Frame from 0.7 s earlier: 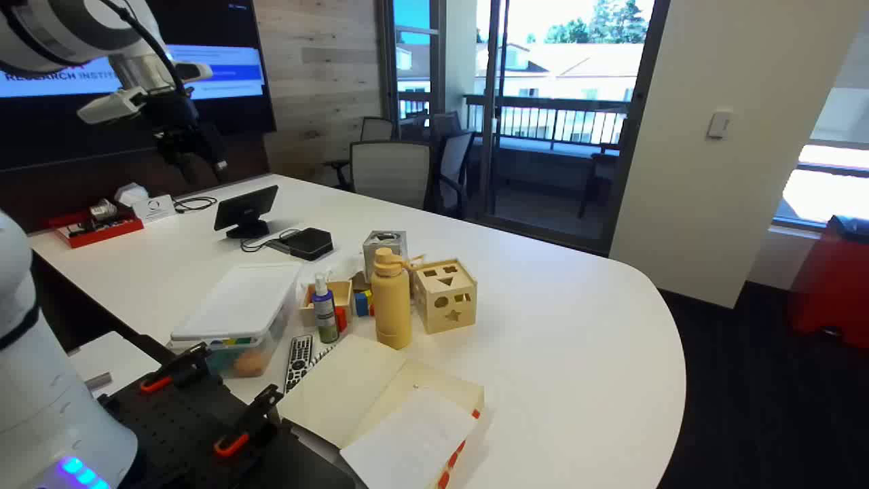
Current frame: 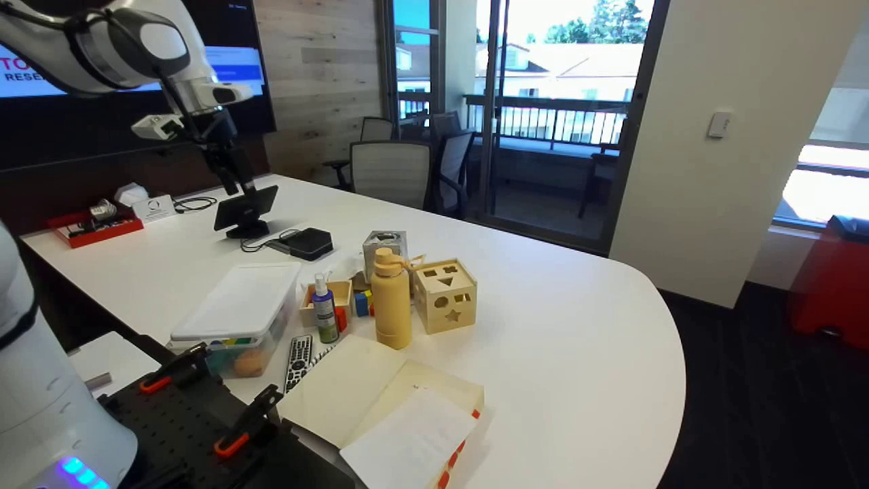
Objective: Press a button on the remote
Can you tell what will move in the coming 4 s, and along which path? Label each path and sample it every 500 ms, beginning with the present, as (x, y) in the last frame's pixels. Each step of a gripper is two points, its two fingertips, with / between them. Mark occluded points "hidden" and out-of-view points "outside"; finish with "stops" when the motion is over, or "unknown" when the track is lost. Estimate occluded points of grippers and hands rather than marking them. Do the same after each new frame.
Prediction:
gripper: (254, 198)/(234, 193) (276, 242)/(272, 228) (272, 293)/(282, 271) (276, 328)/(285, 314) (287, 339)/(287, 339) (293, 351)/(293, 351) (298, 356)/(298, 356) (300, 362)/(300, 362) (301, 363)/(301, 363)

